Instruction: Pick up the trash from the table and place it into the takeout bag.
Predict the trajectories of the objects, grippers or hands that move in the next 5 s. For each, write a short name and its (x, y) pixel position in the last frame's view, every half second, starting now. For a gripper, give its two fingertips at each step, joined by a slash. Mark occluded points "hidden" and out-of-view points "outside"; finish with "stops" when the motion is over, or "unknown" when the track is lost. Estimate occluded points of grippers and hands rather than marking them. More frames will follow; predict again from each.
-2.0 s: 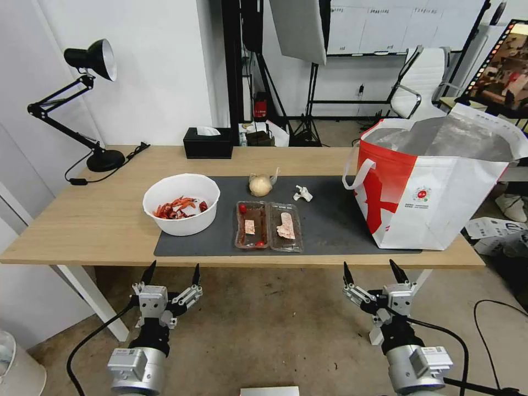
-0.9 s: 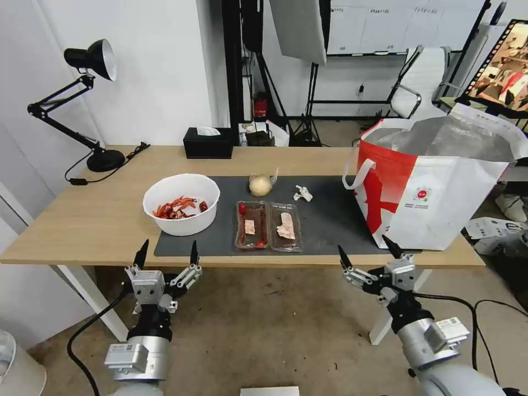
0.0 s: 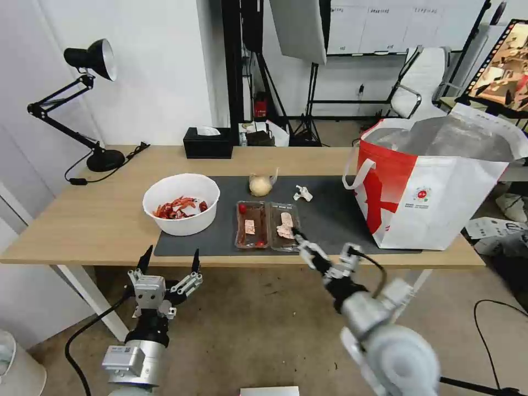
clear plastic clamshell food box: (268, 226) (268, 226) (268, 226) (268, 226) (268, 226) (269, 226) (266, 222) (256, 218) (249, 220) stops
robot's left gripper: (150, 248)/(198, 251) (143, 257)/(191, 258) (141, 259)/(189, 261) (142, 261)/(190, 263) (139, 261)/(187, 263) (140, 260)/(188, 262) (139, 259)/(187, 260) (137, 260)/(185, 260) (136, 258)/(184, 259) (139, 257)/(186, 256) (183, 244)/(213, 236)
robot's right gripper: (317, 247)/(298, 230) (271, 254)/(257, 230) (272, 257)/(258, 232) (275, 258)/(261, 232) (268, 252)/(254, 226) (271, 251)/(257, 225) (287, 240)/(271, 215) (261, 231)/(244, 208) (262, 231)/(245, 207) (252, 184)/(235, 189) (246, 199)/(243, 200)

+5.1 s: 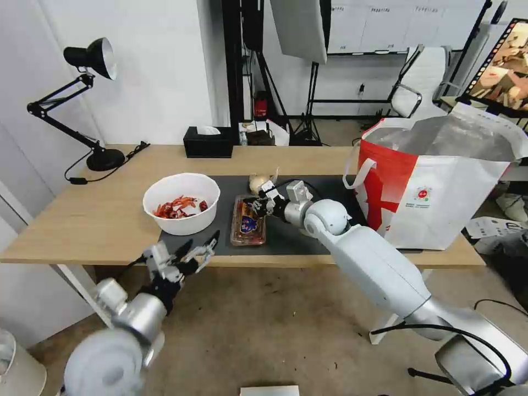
clear plastic clamshell food box: (249, 220) (249, 220) (249, 220) (250, 220) (250, 220) (252, 195) (253, 164) (255, 132) (340, 90) (408, 88) hidden
robot's left gripper: (193, 240)/(219, 229) (212, 231)/(233, 217) (219, 233)/(240, 218) (230, 235)/(251, 221) (235, 233)/(251, 221) (241, 229)/(245, 225) (242, 222)/(242, 222) (236, 169)/(236, 169) (328, 88)/(328, 88) (397, 99)/(397, 99) (405, 111)/(411, 115)
robot's right gripper: (245, 200)/(245, 200) (247, 201)/(247, 201) (250, 206)/(250, 206) (251, 206)/(251, 206) (251, 207)/(251, 207) (251, 207)/(251, 207) (257, 177)/(256, 177) (306, 193)/(291, 193) (325, 222)/(294, 231) (333, 228)/(301, 236) (340, 230)/(307, 238)

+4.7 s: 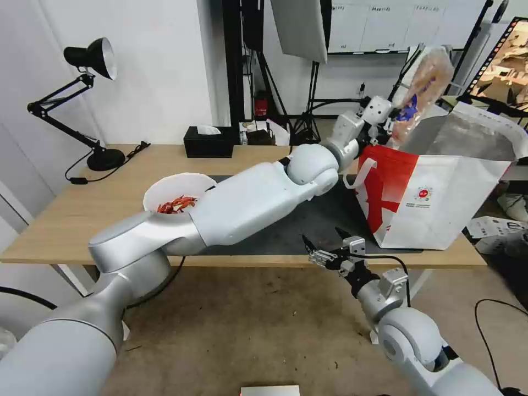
crumpled white tissue: hidden hidden hidden (303, 194) (303, 194) (303, 194) (303, 194) (303, 194) (303, 194) (302, 194) (319, 178)
robot's left gripper: (399, 109)/(399, 109) (394, 107)/(409, 115) (314, 128)/(348, 140) (231, 176)/(267, 190) (165, 238)/(205, 245) (162, 241)/(202, 246) (166, 245)/(205, 251) (159, 247)/(198, 251) (150, 251)/(190, 253) stops
robot's right gripper: (336, 229)/(304, 237) (340, 231)/(307, 239) (357, 221)/(322, 228) (406, 218)/(362, 224) (396, 253)/(357, 255) (388, 256)/(350, 259) (370, 236)/(334, 240) (338, 193)/(308, 198) (323, 183)/(295, 186) (314, 190)/(291, 192) (307, 192)/(298, 192)

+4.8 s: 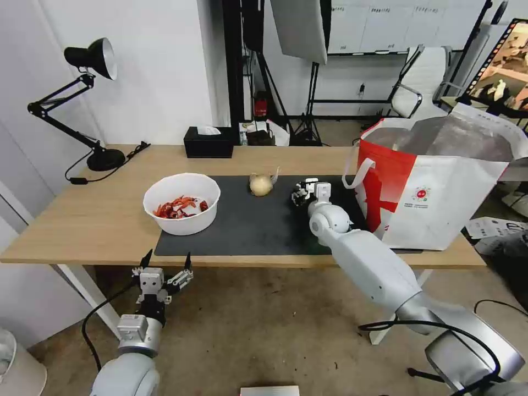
crumpled white tissue: (302, 193) (344, 155) (385, 116) hidden hidden hidden hidden hidden hidden hidden hidden
robot's left gripper: (150, 252)/(190, 253) (151, 251)/(191, 253) (148, 248)/(190, 250) (161, 245)/(202, 247) (161, 243)/(202, 246) (161, 241)/(203, 243) (147, 252)/(191, 252) (155, 268)/(198, 269) (154, 269)/(197, 270) (154, 269)/(198, 270) (161, 264)/(203, 267)
robot's right gripper: (309, 191)/(294, 192) (300, 189)/(300, 189) (344, 134)/(344, 134) (433, 119)/(433, 119) (437, 130)/(414, 129) (394, 131)/(357, 131) (359, 193)/(323, 203) (362, 252)/(327, 258) (363, 253)/(327, 259) (361, 255)/(326, 261) (354, 239)/(320, 245)

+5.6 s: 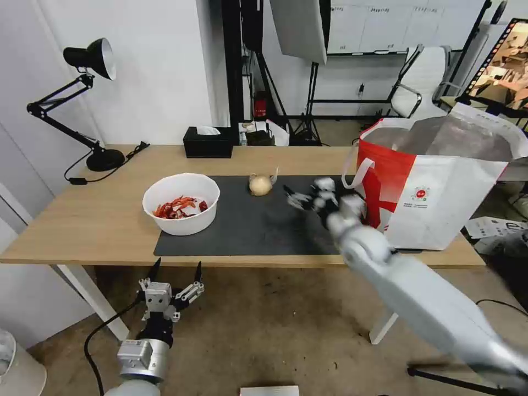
pale yellow onion: (261, 185) (261, 185) (261, 185) (263, 184) (289, 161) (358, 124) (409, 120) hidden hidden hidden hidden
robot's left gripper: (158, 261)/(200, 263) (149, 267)/(191, 268) (145, 268)/(187, 268) (143, 268)/(186, 268) (144, 267)/(188, 267) (151, 261)/(196, 263) (158, 263)/(203, 266) (158, 262)/(203, 265) (157, 259)/(202, 263) (142, 262)/(191, 261) (150, 266)/(196, 267)
robot's right gripper: (311, 178)/(283, 184) (274, 166)/(249, 172) (273, 177)/(248, 185) (270, 182)/(254, 186) (276, 170)/(273, 170) (378, 111)/(376, 111) (417, 122)/(403, 123) (434, 120)/(394, 122) (431, 116)/(385, 115) (355, 165)/(317, 174) (358, 243)/(320, 250)

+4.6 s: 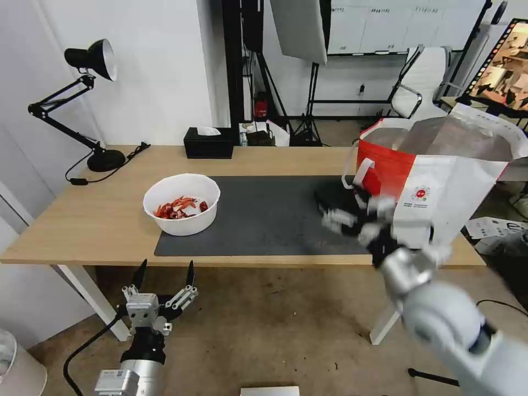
white bowl with red food scraps: (182, 204) (182, 204) (182, 204) (182, 204) (182, 204) (182, 204) (182, 204) (180, 204) (196, 176) (252, 130) (325, 116)
robot's left gripper: (144, 263)/(192, 263) (151, 266)/(197, 267) (152, 266)/(198, 267) (147, 249)/(193, 250) (119, 201)/(159, 198) (126, 202)/(157, 193) (133, 213)/(160, 203) (142, 210)/(152, 206) (163, 164)/(163, 164) (222, 114)/(222, 114) (314, 77)/(315, 77)
robot's right gripper: (354, 185)/(316, 195) (356, 249)/(320, 256) stops

